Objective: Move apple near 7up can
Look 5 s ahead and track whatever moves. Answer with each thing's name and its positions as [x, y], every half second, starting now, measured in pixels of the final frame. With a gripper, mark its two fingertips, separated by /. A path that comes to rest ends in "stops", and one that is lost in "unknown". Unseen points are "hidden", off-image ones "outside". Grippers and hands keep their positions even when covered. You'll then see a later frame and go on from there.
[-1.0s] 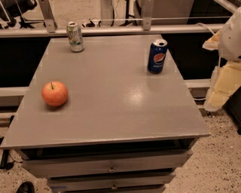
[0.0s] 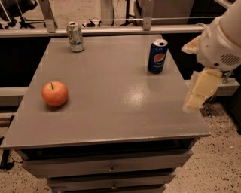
red apple: [55, 94] [55, 94] [55, 94] [55, 94] [55, 94] [55, 94] [55, 94] [55, 94] [58, 90] [73, 76] [93, 56]
robot gripper: [187, 110]/[183, 49] [151, 110]/[152, 55] [131, 107]/[134, 53] [103, 105]/[114, 56] [75, 104]/[93, 59] [54, 103]/[77, 63] [46, 106]/[71, 68] [43, 101]/[59, 78] [46, 98]/[58, 78] [62, 83]/[72, 64] [84, 61]/[92, 44]

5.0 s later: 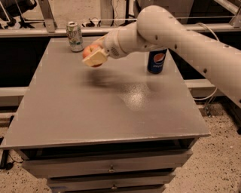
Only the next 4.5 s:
red apple: [93, 56] [97, 44] [95, 41] [90, 43] [87, 44] [90, 44] [91, 45] stops
robot gripper: [84, 61]/[92, 44] [88, 49]/[96, 34] [86, 45]/[94, 32] [81, 46]/[89, 34] [78, 47]/[87, 35] [81, 47]/[90, 35] [78, 54]/[91, 33] [77, 60]/[93, 31] [84, 58]/[99, 29] [97, 55]/[115, 25]

